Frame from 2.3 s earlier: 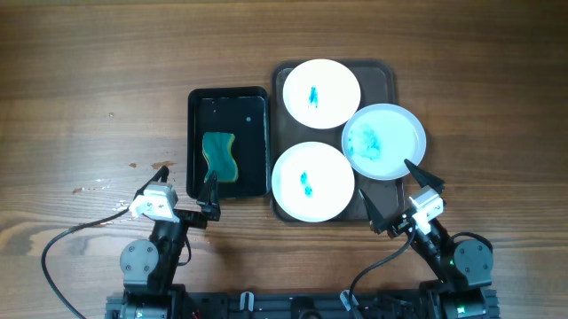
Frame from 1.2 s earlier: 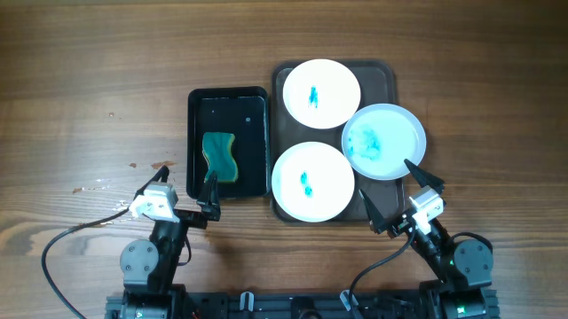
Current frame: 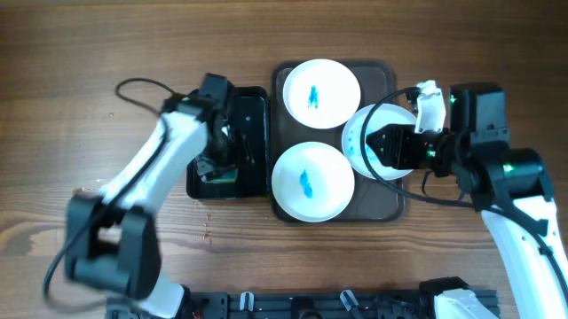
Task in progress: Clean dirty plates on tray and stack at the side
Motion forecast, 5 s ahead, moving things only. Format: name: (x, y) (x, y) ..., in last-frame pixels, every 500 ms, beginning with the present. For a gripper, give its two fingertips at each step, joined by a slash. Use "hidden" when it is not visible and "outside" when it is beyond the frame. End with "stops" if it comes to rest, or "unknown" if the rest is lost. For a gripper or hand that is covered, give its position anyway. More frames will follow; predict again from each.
green and yellow sponge: (220, 159) (223, 156) (222, 158) (214, 165) (213, 175) (247, 170) (280, 166) (305, 165) (292, 175) (300, 177) (311, 174)
white plate: (312, 182) (314, 182) (314, 182) (314, 182) (314, 182) (314, 178) (313, 174) (312, 171) (312, 171) (314, 169) (316, 166)
pale blue plate: (383, 142) (385, 141) (385, 141) (385, 141) (385, 141) (386, 140) (388, 138) (389, 137) (390, 137) stops
left gripper: (204, 168)/(243, 161) (201, 150)/(238, 144) (208, 149)/(233, 144) (202, 151)/(226, 149) (205, 171)/(223, 171) (237, 168)/(255, 167) (270, 164)/(287, 163) (293, 163)/(311, 161) (283, 171)/(300, 169) (290, 174)/(308, 172) (300, 173)/(318, 170)
right gripper: (370, 148)/(367, 136) (371, 149)/(368, 137) (371, 168)/(369, 159) (371, 168)/(369, 159) (359, 180)/(358, 169) (355, 178)/(353, 169) (351, 176)/(348, 168) stops

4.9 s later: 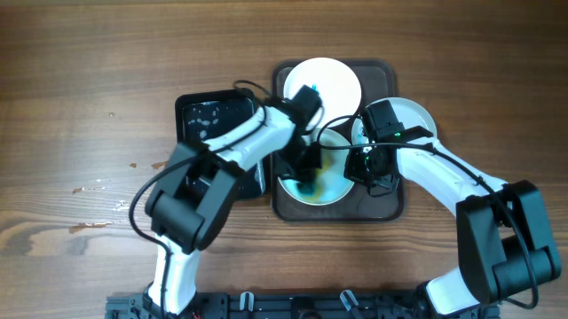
green and yellow sponge: (311, 176) (313, 162) (307, 171) (258, 169) (220, 171) (222, 162) (222, 162) hidden hidden (223, 162) (223, 162)
white plate: (316, 167) (315, 163) (316, 163) (316, 166) (307, 160) (263, 121) (230, 106) (235, 107) (238, 109) (262, 108) (346, 124)
left gripper: (300, 175)/(318, 173) (302, 162)/(319, 160) (294, 171)/(311, 168) (246, 167)/(264, 165) (200, 153)/(219, 158) (159, 97)/(180, 126) stops
right gripper: (350, 174)/(345, 167) (350, 173)/(345, 166) (350, 173)/(345, 166) (351, 172)/(347, 165) (344, 161)/(339, 154) (298, 122)/(292, 113) (253, 120)/(248, 114) (262, 114)/(254, 108) (261, 112)/(253, 107) (287, 128)/(280, 120) (368, 146)/(362, 138)

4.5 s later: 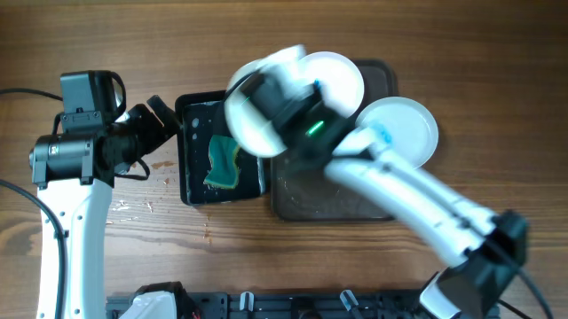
green and yellow sponge: (223, 162) (223, 162) (223, 162) (223, 162) (223, 162) (223, 163) (223, 164) (223, 166) (222, 170) (221, 175) (223, 159)
white plate: (264, 108) (352, 125) (441, 142) (453, 146) stops
pale blue plate: (395, 135) (389, 140) (383, 145) (363, 157) (340, 169) (325, 179) stops
white plate: (325, 87) (324, 90) (324, 93) (320, 94) (314, 94) stops
left gripper: (155, 97)/(178, 127) (155, 97)/(178, 127) (155, 97)/(178, 127) (155, 97)/(178, 127) (155, 97)/(178, 127) (164, 109)/(188, 133) (197, 155)/(225, 158) (212, 158)/(235, 155) (212, 159)/(233, 156) (210, 169)/(231, 166) (214, 150)/(231, 147)
right gripper: (289, 129)/(282, 121) (374, 147)/(367, 139) (458, 165)/(453, 156) (433, 172)/(428, 164) (392, 177)/(387, 169) (364, 177)/(360, 169) (375, 163)/(373, 153) (379, 160)/(377, 148) (379, 161)/(377, 150) (379, 163)/(377, 152) (373, 165)/(371, 156)

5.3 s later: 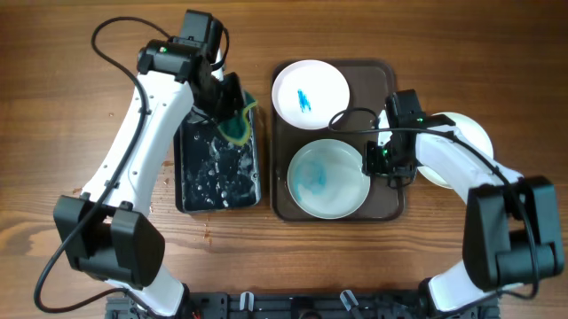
green and yellow sponge: (237, 121) (306, 151) (307, 164) (343, 171) (312, 161) (338, 167) (309, 171) (254, 173) (217, 174) (217, 167) (217, 167)
pale blue plate: (328, 179) (327, 166) (327, 164) (329, 161) (328, 160) (331, 158) (330, 159) (328, 161) (323, 163) (278, 153) (236, 124)
white plate: (311, 95) (311, 94) (310, 92) (308, 88) stops
left gripper: (225, 116)/(242, 110) (297, 150)/(313, 145) (301, 159)/(317, 156) (335, 165)/(351, 163) (305, 156)/(321, 153) (330, 162)/(346, 160) (301, 165)/(317, 163) (246, 164)/(262, 162) (199, 157)/(218, 158) (139, 95)/(167, 124) (128, 102)/(162, 132)
right gripper: (368, 169)/(364, 162) (365, 166)/(360, 159) (364, 166)/(360, 159) (367, 166)/(363, 159) (366, 166)/(362, 159) (369, 164)/(364, 157) (368, 164)/(364, 157) (366, 165)/(361, 158) (361, 164)/(356, 157) (321, 148)/(314, 140) (267, 136)/(259, 130)

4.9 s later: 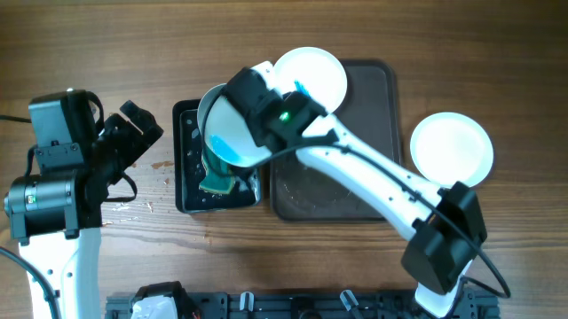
pale blue plate: (236, 125) (235, 120) (237, 124) (237, 126) (236, 123) (267, 100) (421, 114) (454, 140) (452, 151) stops
white plate: (308, 83) (308, 83) (308, 83) (308, 83) (308, 83) (308, 83) (308, 83) (308, 83) (315, 87) (328, 93) (337, 106)
right gripper: (267, 136)/(259, 130) (263, 133)/(255, 126) (262, 132)/(254, 125) (261, 131)/(253, 124) (260, 126)/(252, 120) (305, 97)/(298, 89) (462, 133)/(456, 124) (477, 136)/(470, 125) (446, 124)/(438, 113) (411, 111)/(404, 101) (381, 110)/(376, 101)

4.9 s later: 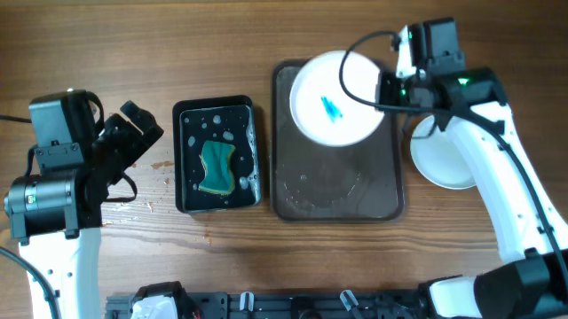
green and yellow sponge: (217, 167) (217, 167) (217, 169) (218, 172) (218, 175) (218, 177) (217, 172) (225, 142) (282, 122) (325, 156) (301, 159)
white plate: (337, 98) (333, 138) (332, 153) (332, 153) (332, 153) (332, 153) (332, 153) (332, 153) (332, 153) (331, 154) (326, 155)
left gripper: (128, 102)/(162, 132) (147, 106)/(177, 136) (178, 141)/(209, 149) (199, 166)/(228, 160) (206, 170)/(229, 166) (208, 171)/(227, 168) (208, 164)/(226, 162) (215, 136)/(233, 132) (272, 121)/(289, 114) (317, 153)/(334, 150) (296, 157)/(311, 154)
right gripper: (382, 100)/(377, 91) (376, 148)/(371, 140) (374, 164)/(370, 156) (375, 162)/(372, 153) (375, 162)/(372, 153) (375, 163)/(372, 154) (375, 161)/(371, 152) (369, 156)/(364, 149) (370, 157)/(365, 150) (368, 157)/(364, 150) (365, 159)/(360, 152)

